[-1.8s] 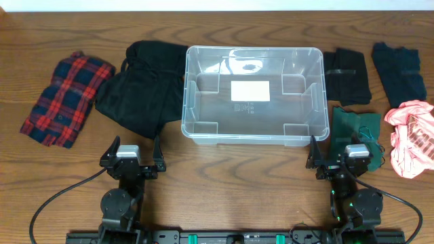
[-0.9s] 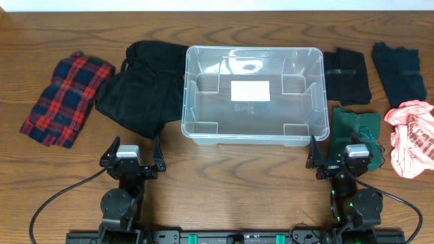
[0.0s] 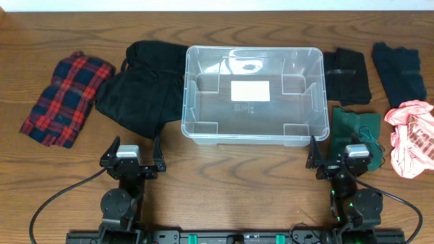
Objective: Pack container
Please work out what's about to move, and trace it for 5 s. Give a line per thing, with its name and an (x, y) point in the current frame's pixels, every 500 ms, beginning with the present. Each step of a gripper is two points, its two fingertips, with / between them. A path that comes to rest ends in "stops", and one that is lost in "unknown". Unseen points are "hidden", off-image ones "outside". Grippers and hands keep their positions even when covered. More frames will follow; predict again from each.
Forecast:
robot's right gripper: (313, 137)/(350, 135) (313, 137)/(350, 135) (313, 137)/(350, 135) (316, 133)/(355, 131) (346, 124)/(395, 122) (346, 84)/(398, 81) (363, 89)/(410, 93) (390, 102)/(429, 117) (391, 95)/(425, 110) (381, 78)/(410, 84) (342, 83)/(367, 78)

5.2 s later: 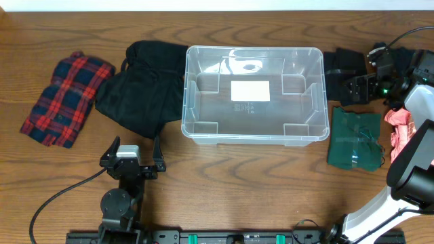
small folded black garment with tape: (347, 77) (347, 77) (348, 77) (350, 78) (379, 46) (319, 39) (248, 66) (225, 84) (223, 91) (223, 93) (223, 95)
robot's right gripper: (344, 84)/(370, 78) (352, 77)/(382, 72) (345, 82)/(371, 82) (357, 81)/(361, 81) (396, 49)/(397, 49) (336, 34)/(337, 34) (255, 67)/(256, 68) (234, 82)/(235, 82) (229, 87)/(230, 87) (215, 87)/(240, 87) (217, 92)/(244, 87)

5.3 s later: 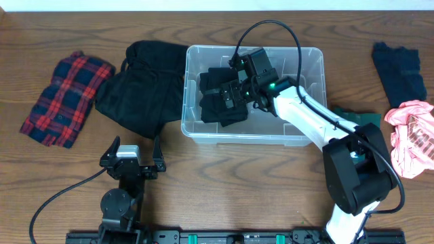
robot's right gripper: (223, 92)/(246, 85) (253, 88)/(253, 88) (255, 93)/(255, 93) (246, 98)/(247, 98) (251, 96)/(251, 96) (248, 100)/(248, 100) (241, 104)/(241, 104) (253, 92)/(253, 92) (323, 78)/(325, 79) (394, 104)/(398, 107) (409, 111)/outside

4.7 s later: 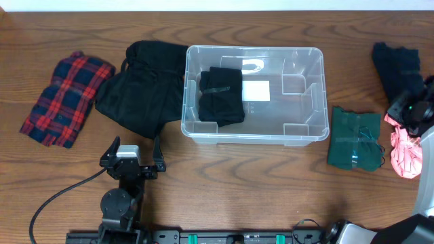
pink printed shirt: (412, 138) (412, 138) (412, 138) (412, 138) (416, 119) (374, 110) (321, 105) (268, 99) (262, 97) (262, 93) (267, 92)
robot's right gripper: (399, 109)/(408, 116) (410, 117)/outside (399, 125)/(427, 142) (404, 137)/(414, 142) (421, 126)/(422, 126) (380, 75)/(381, 75) (292, 86)/(293, 85) (277, 96)/(277, 95) (270, 90)/(270, 89) (268, 89)/(268, 88) (269, 99)/(278, 75)

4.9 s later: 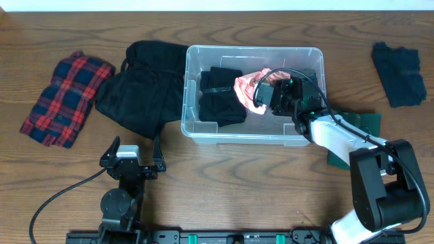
robot's right gripper: (270, 96)/(275, 78) (270, 99)/(287, 71) (281, 76)/(281, 76) (274, 98)/(274, 98) (273, 105)/(273, 105) (270, 102)/(271, 102) (262, 109)/(269, 105) (281, 89)/(301, 79) (387, 102)/(409, 110) (366, 127)/(391, 140) (353, 134)/(374, 145)

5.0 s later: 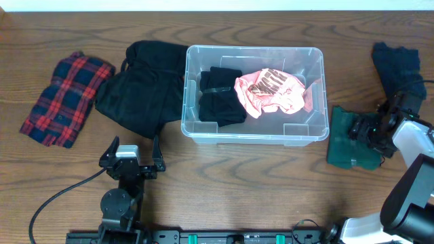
folded green garment with tape: (355, 138) (355, 140) (339, 135) (313, 126) (287, 117) (281, 119) (280, 124) stops
robot's right gripper: (353, 134)/(374, 145) (361, 138)/(362, 139) (370, 89)/(372, 89) (296, 94)/(296, 93) (281, 111)/(281, 110) (277, 127)/(282, 113) (274, 119)/(287, 90) (282, 104)/(282, 104) (277, 111)/(277, 111) (279, 116)/(279, 116) (282, 117)/(284, 116)

